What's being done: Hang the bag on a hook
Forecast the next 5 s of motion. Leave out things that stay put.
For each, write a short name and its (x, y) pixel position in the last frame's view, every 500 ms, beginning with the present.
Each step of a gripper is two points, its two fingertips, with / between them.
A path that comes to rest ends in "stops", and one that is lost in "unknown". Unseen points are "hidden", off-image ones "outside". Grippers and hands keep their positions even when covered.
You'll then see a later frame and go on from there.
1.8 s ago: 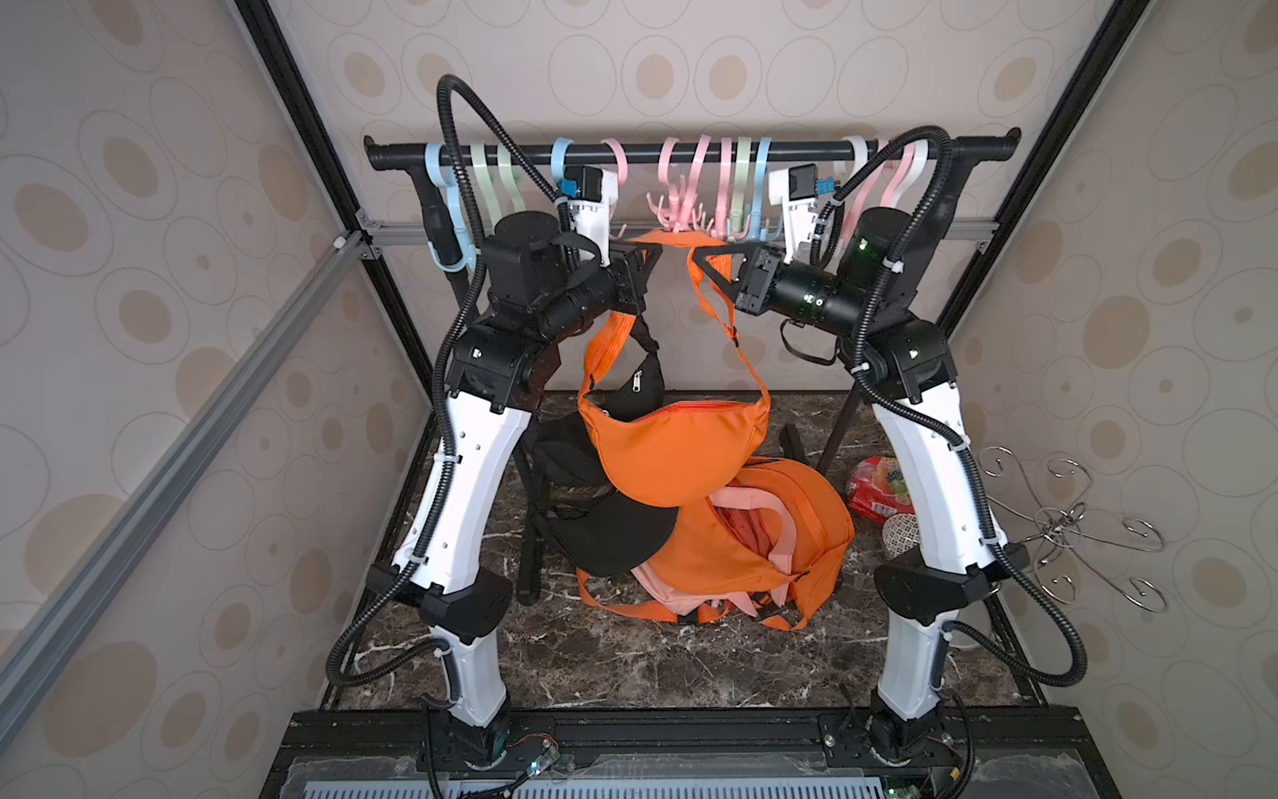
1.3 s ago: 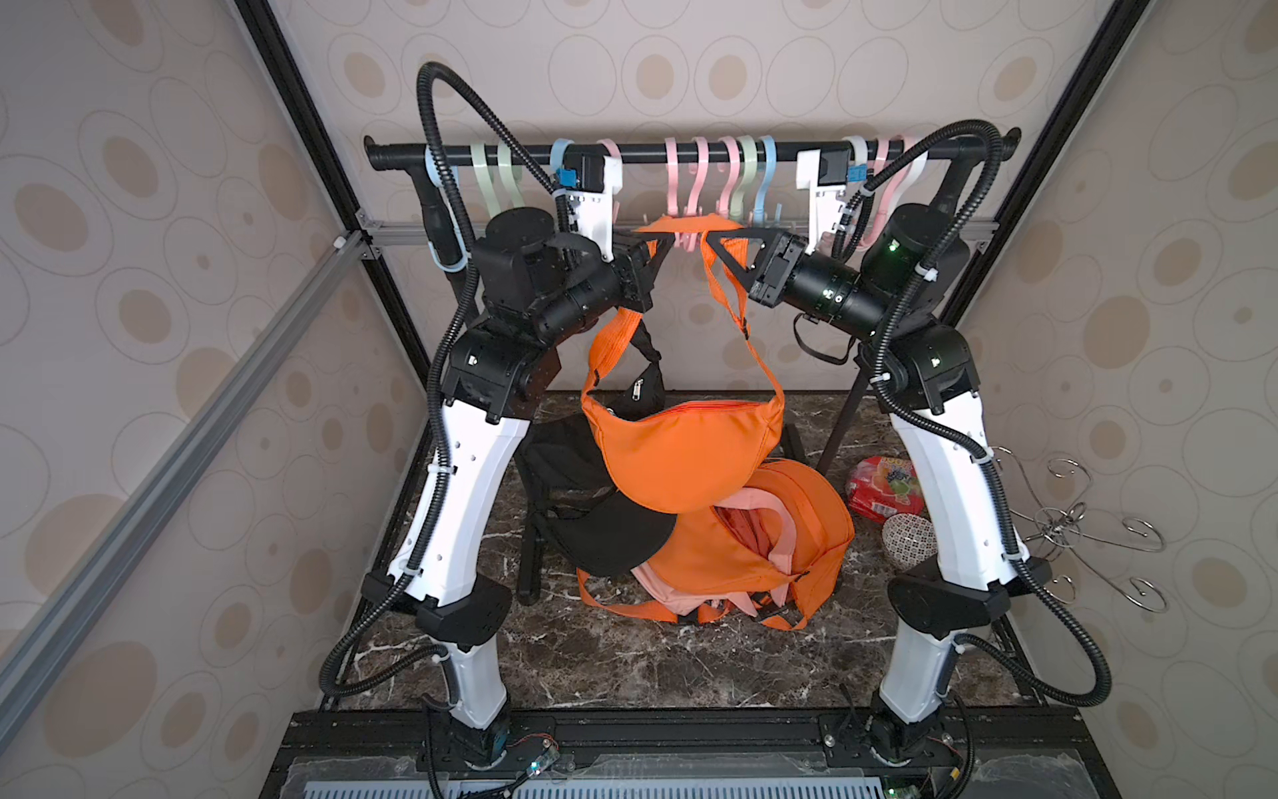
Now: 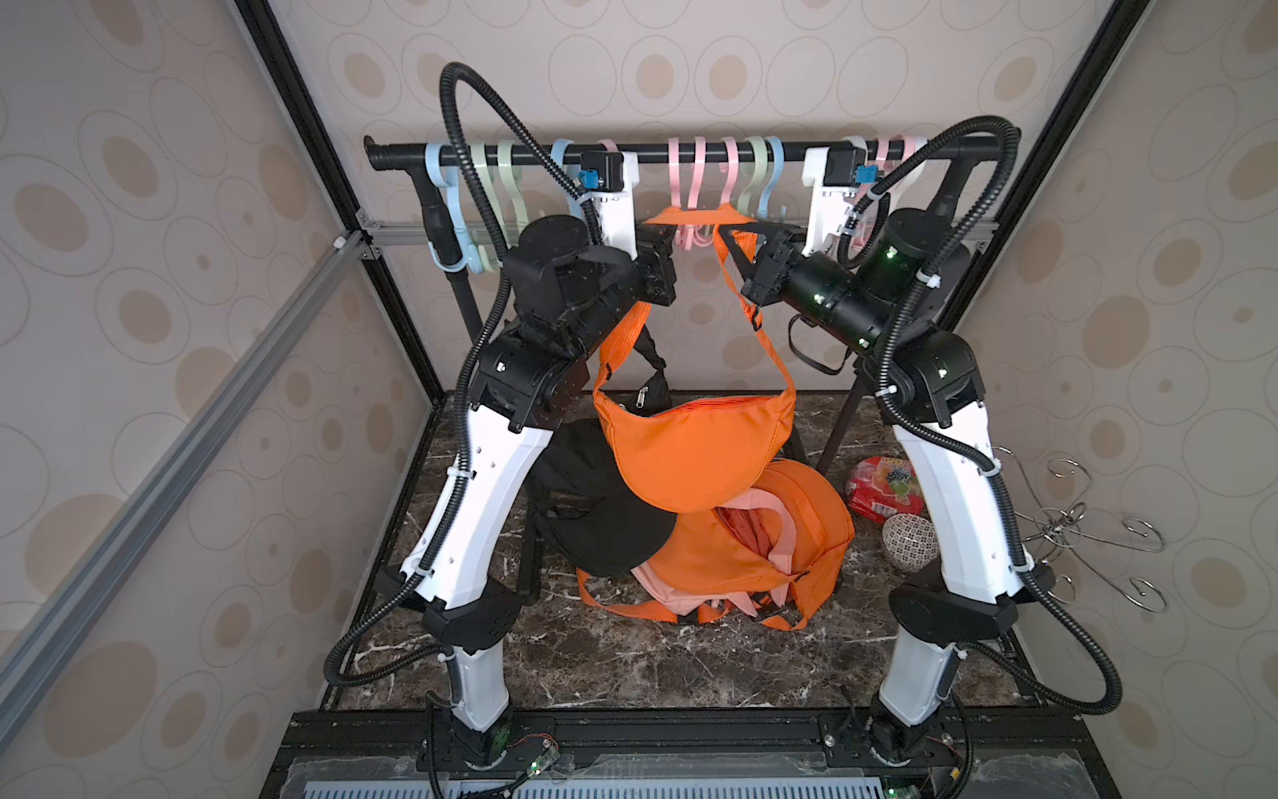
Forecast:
small orange sling bag: (695, 425) (679, 405) (700, 460) (740, 484) (801, 460) (774, 433) (754, 423) (745, 427) (743, 426) (741, 416) (739, 403)
robot's left gripper: (660, 224)/(660, 224) (649, 243)/(649, 243) (656, 291)/(656, 291) (727, 333)/(728, 333) (796, 276)/(796, 276) (760, 244)/(760, 244) (732, 248)/(732, 248) (727, 264)/(727, 264) (741, 273)/(741, 273) (763, 287)/(765, 288) (718, 292)/(783, 313)
robot's right gripper: (726, 222)/(726, 222) (710, 245)/(710, 245) (716, 294)/(716, 294) (791, 318)/(791, 318) (867, 282)/(867, 282) (830, 213)/(830, 213) (788, 220)/(788, 220) (767, 248)/(767, 247) (758, 268)/(758, 268) (754, 270)/(755, 270) (768, 305)/(801, 294)

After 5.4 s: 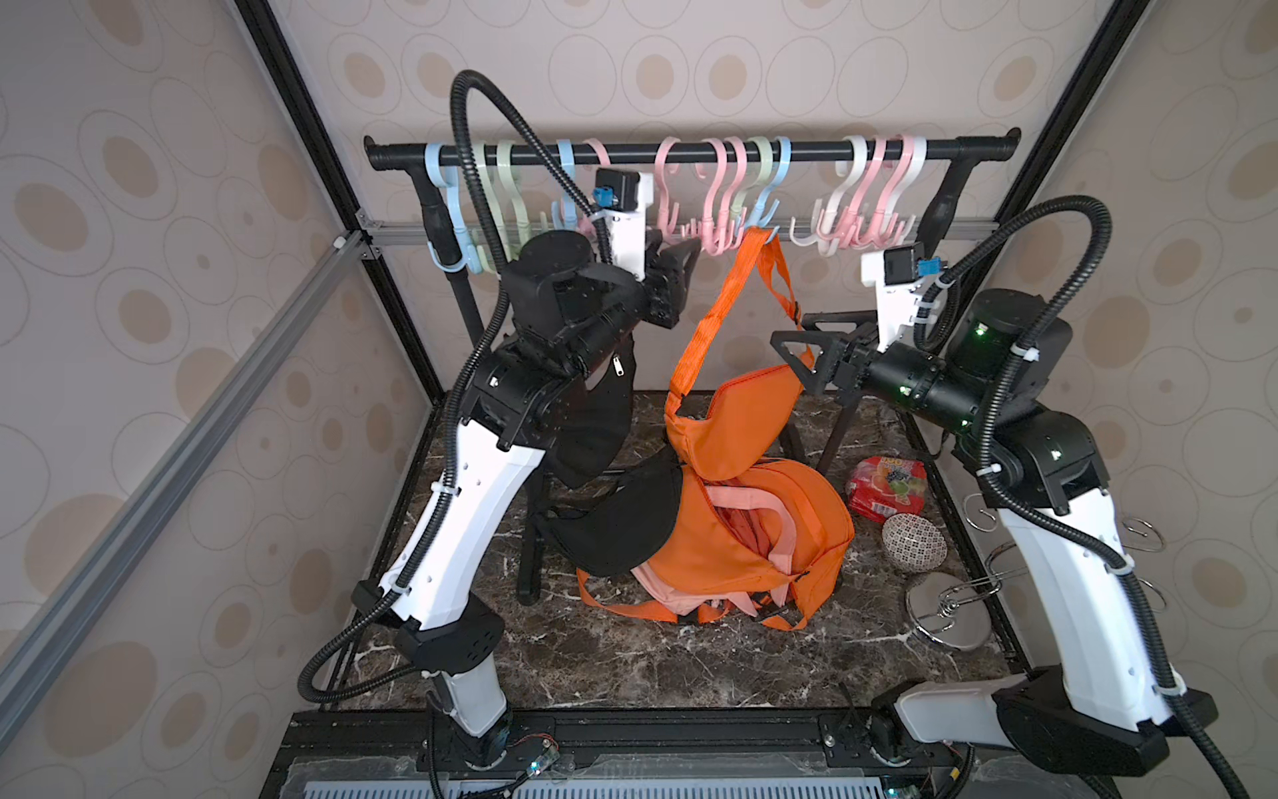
small orange sling bag: (737, 394) (733, 412) (743, 393) (774, 415) (781, 421) (756, 398) (770, 403) (770, 392) (763, 388) (773, 392) (783, 395)
black sling bag: (609, 525) (609, 525) (609, 525) (609, 525) (609, 525) (609, 525) (609, 525) (609, 525) (609, 526) (611, 528) (650, 537)
blue plastic hook: (765, 196) (763, 194) (777, 197) (810, 198) stops
robot's left gripper: (668, 248)/(700, 252) (686, 260)/(738, 264) (668, 231)/(718, 230) (662, 213)/(705, 210) (639, 228)/(690, 223) (626, 249)/(684, 249) (607, 362)/(665, 372) (590, 483)/(642, 489) (530, 536)/(570, 513) stops
robot's right gripper: (772, 336)/(799, 321) (709, 289)/(733, 286) (725, 288)/(725, 288) (800, 286)/(800, 285) (775, 312)/(775, 312) (764, 327)/(789, 319) (766, 443)/(794, 428) (710, 553)/(734, 536) (658, 530)/(685, 523) (658, 515)/(658, 515) (705, 515)/(705, 515)

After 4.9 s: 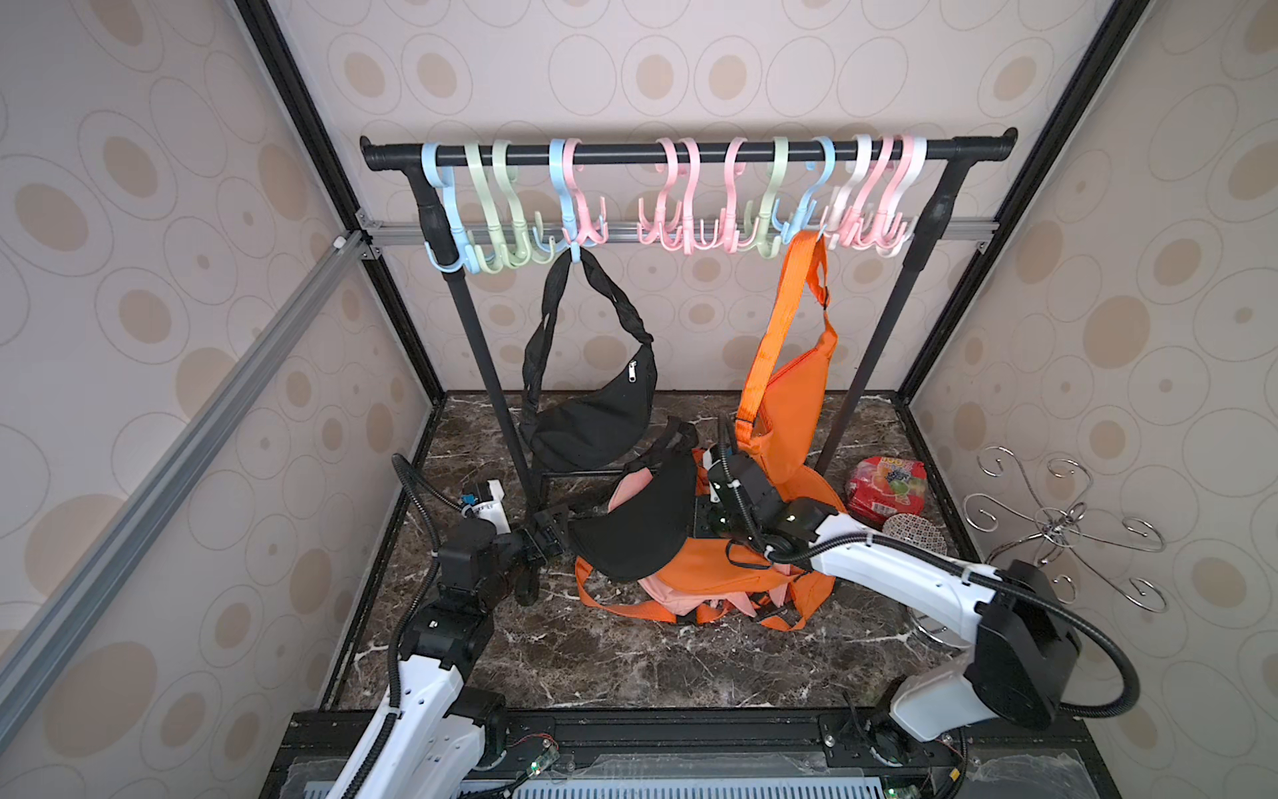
small orange sling bag: (787, 394) (769, 400) stops
black sling bag: (641, 523) (687, 591) (689, 595) (689, 595) (689, 595) (688, 592) (691, 579) (689, 578) (662, 559) (671, 493) (688, 434)
robot's left gripper: (522, 530)/(561, 508) (570, 531)/(612, 528) (590, 545)/(635, 549) (600, 538)/(629, 542) (612, 538)/(627, 540) (630, 517)/(630, 517) (635, 482)/(635, 482) (635, 482)/(635, 482) (625, 473)/(625, 473) (645, 394)/(646, 394) (663, 289)/(664, 289)
robot's right gripper: (688, 510)/(688, 510) (757, 580)/(758, 580) (747, 561)/(771, 554) (749, 543)/(775, 531) (751, 534)/(777, 523) (745, 516)/(772, 501) (700, 510)/(728, 471) (680, 486)/(692, 469) (688, 434)/(688, 434) (689, 333)/(689, 332) (701, 251)/(701, 251)

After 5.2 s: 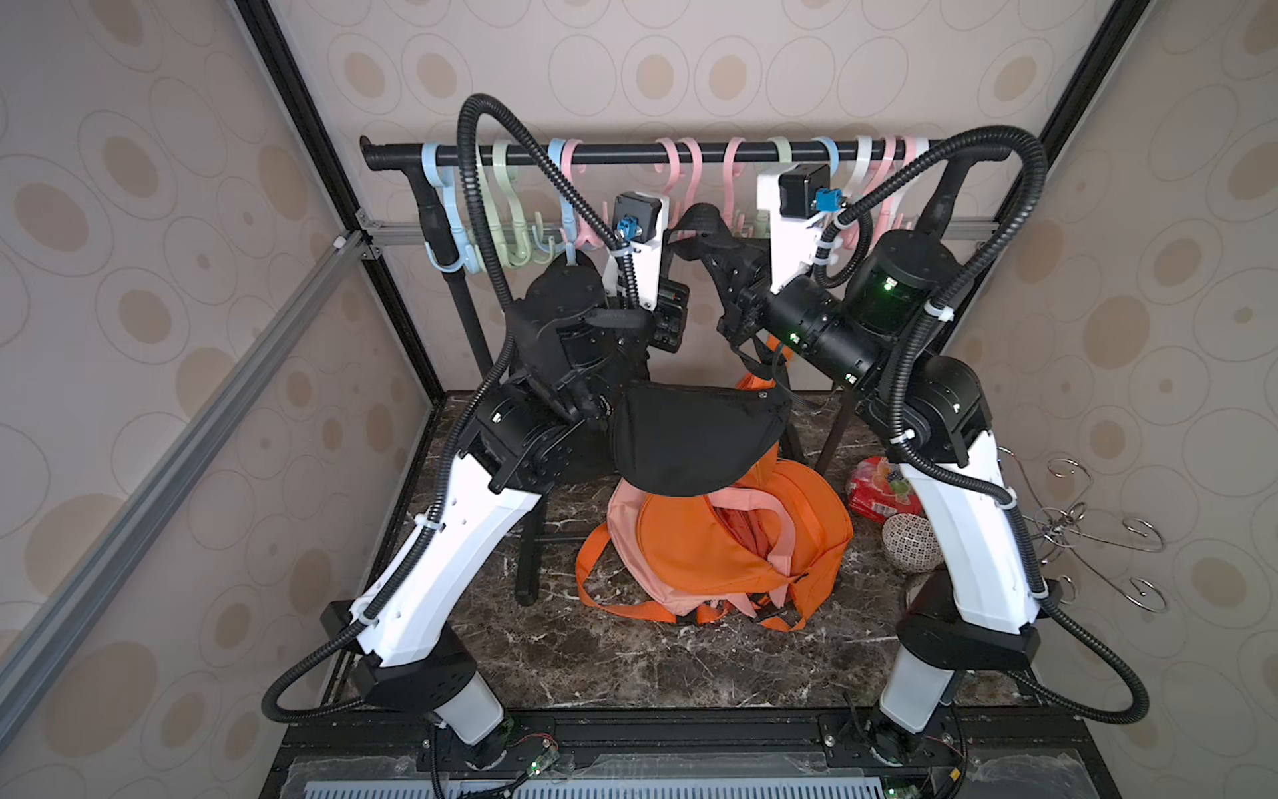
black sling bag: (693, 415) (661, 394) (687, 398) (674, 402) (681, 416) (669, 417) (645, 421) (649, 393) (651, 394) (651, 419) (651, 402)
green plastic hook: (763, 206) (764, 206) (768, 206) (764, 206) (759, 206) (743, 208) (717, 210) stops
pink plastic hook: (723, 204) (723, 204) (723, 203) (726, 202) (720, 202) (697, 202) (663, 200) stops
robot's left gripper: (666, 258)/(666, 258) (660, 238)/(660, 238) (656, 235)/(656, 235) (656, 262)/(656, 262) (655, 277)/(655, 277) (630, 287)/(630, 287) (611, 286)/(611, 286) (610, 295)/(610, 295) (569, 294)/(608, 297) (565, 346)/(607, 354) (611, 484)/(648, 497)
robot's right gripper: (698, 241)/(698, 241) (686, 246)/(686, 246) (728, 226)/(728, 226) (691, 281)/(691, 281) (702, 279)/(702, 279) (689, 279)/(690, 279) (638, 291)/(650, 281) (653, 294)/(682, 268) (728, 283)/(768, 262) (725, 355)/(761, 335) (741, 520)/(779, 503)

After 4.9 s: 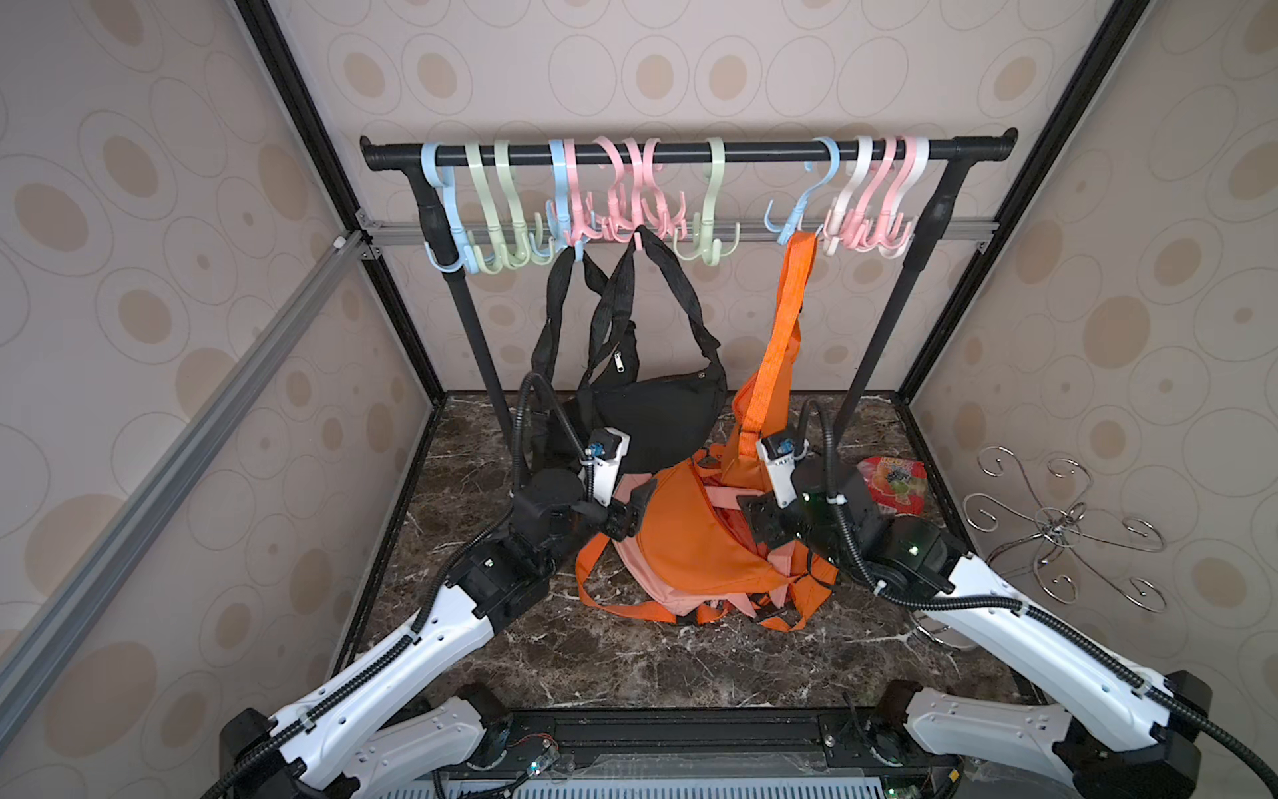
large orange sling bag: (723, 537) (723, 537) (723, 537) (721, 533) (739, 541) (799, 546) (854, 539) (817, 542) (825, 527) (768, 513) (732, 471)
robot's left gripper: (611, 464)/(650, 478) (613, 534)/(648, 537) (620, 551)/(653, 550) (622, 532)/(654, 532) (617, 493)/(651, 498) (660, 470)/(701, 495) (749, 471)/(796, 524) (744, 401)/(801, 440) (739, 387)/(752, 393) (712, 346)/(712, 346) (725, 354)/(725, 354)
robot's right gripper: (739, 496)/(776, 479) (772, 549)/(809, 550) (807, 547)/(839, 557) (825, 529)/(825, 529) (841, 470)/(841, 470) (878, 392)/(878, 392) (879, 395)/(879, 395) (886, 412)/(886, 412) (918, 411)/(919, 411) (843, 434)/(852, 429) (759, 382)/(761, 381)

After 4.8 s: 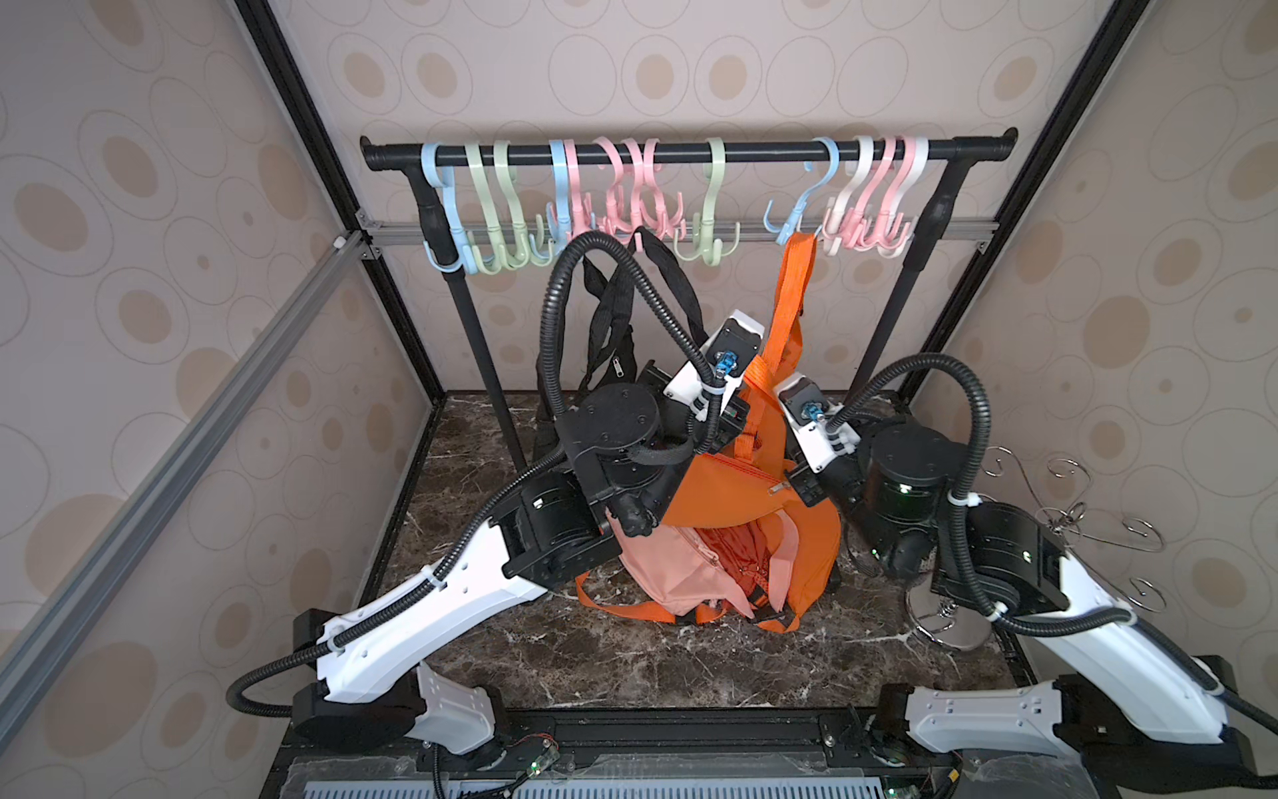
large orange sling bag: (731, 479) (734, 458) (689, 433) (688, 409) (696, 407) (688, 406) stops
robot's left gripper: (724, 346)/(724, 346) (715, 334)/(715, 334) (655, 245)/(655, 245) (680, 267)/(680, 267) (682, 247)/(682, 247) (674, 273)/(674, 273) (681, 276)/(681, 276) (674, 269)/(674, 269) (672, 252)/(672, 252) (671, 251)/(671, 251) (667, 267)/(667, 267)
robot's right gripper: (786, 413)/(801, 403) (785, 330)/(785, 329) (716, 264)/(717, 264) (733, 254)/(733, 254) (731, 237)/(731, 237) (717, 282)/(717, 282) (730, 288)/(730, 288) (724, 268)/(724, 268) (730, 250)/(730, 249) (728, 237)/(728, 237) (724, 259)/(724, 259)

